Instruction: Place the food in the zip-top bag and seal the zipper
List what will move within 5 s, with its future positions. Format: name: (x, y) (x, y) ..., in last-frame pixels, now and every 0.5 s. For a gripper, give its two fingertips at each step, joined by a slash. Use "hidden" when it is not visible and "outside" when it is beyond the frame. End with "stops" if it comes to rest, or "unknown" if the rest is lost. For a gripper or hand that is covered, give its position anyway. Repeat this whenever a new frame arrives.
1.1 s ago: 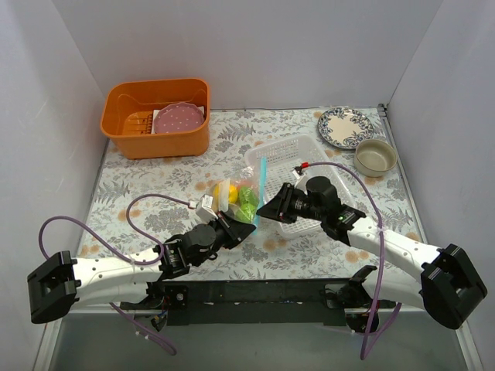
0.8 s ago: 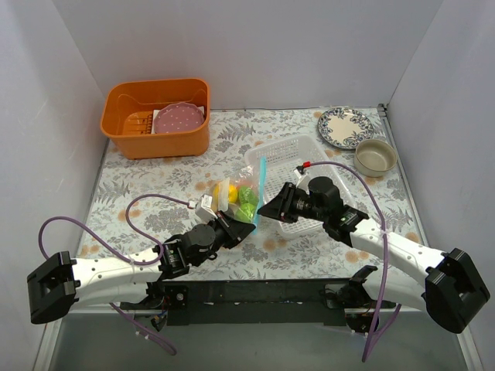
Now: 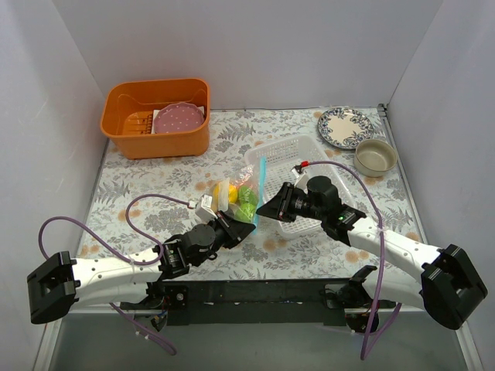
clear zip-top bag of food with blue zipper: (239, 195) (239, 195) (237, 194) (236, 195) (236, 196) (235, 199) (234, 200) stops
robot's left gripper: (253, 225)/(254, 225) (253, 225)/(254, 224) (252, 225)/(253, 225) (250, 226)/(251, 225) (250, 227)/(250, 226) (247, 230)/(248, 229) (244, 232)/(245, 232) (242, 233)/(242, 233) stops
robot's right gripper: (257, 210)/(259, 212) (257, 211)/(257, 211) (256, 208)/(256, 208) (255, 205)/(255, 205) (257, 202)/(257, 202) (260, 197)/(260, 197) (261, 192)/(261, 192) (264, 185)/(264, 185) (267, 179)/(267, 179) (269, 172)/(269, 172) (268, 167)/(268, 167)

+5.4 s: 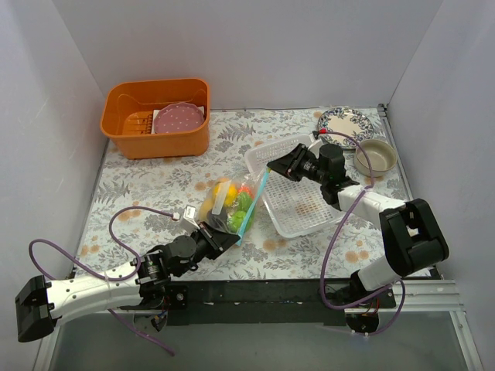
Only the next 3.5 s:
clear zip-top bag of food with blue zipper: (232, 204) (232, 205) (232, 206) (234, 207) (238, 210) (235, 213) (225, 214) (217, 216)
white perforated plastic basket: (297, 185) (297, 185) (297, 185) (297, 185) (297, 185) (294, 188) (289, 193) (285, 198)
robot's left gripper: (238, 236)/(239, 235) (237, 238)/(238, 237) (234, 238)/(238, 235) (224, 224)/(240, 219) (207, 210)/(230, 205) (200, 193)/(229, 186) (183, 162)/(209, 151) (183, 152)/(211, 143)
robot's right gripper: (269, 163)/(271, 165) (279, 156)/(283, 160) (284, 168)/(289, 171) (292, 180)/(299, 183) (304, 179)/(315, 181) (272, 210)/(283, 210) (249, 213)/(261, 211) (308, 167)/(332, 169)

